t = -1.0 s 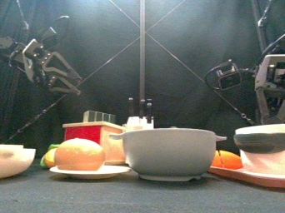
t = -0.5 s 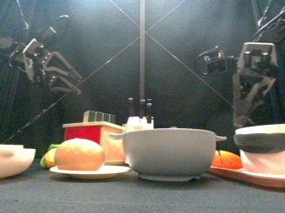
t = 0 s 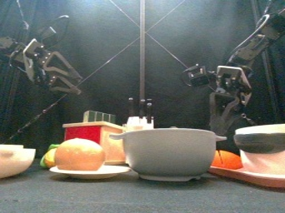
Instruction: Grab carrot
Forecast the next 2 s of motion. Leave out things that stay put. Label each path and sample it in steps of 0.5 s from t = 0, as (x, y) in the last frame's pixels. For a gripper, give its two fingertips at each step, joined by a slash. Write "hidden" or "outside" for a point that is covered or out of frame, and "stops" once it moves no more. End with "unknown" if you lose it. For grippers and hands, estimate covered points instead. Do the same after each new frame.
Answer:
orange toy carrot: (217, 160) (217, 160) (217, 160) (218, 160) (217, 153)
right gripper: (213, 140)/(213, 137) (216, 150)/(216, 146) (219, 157)/(216, 153) (217, 162)/(214, 159) (214, 156)/(211, 153)

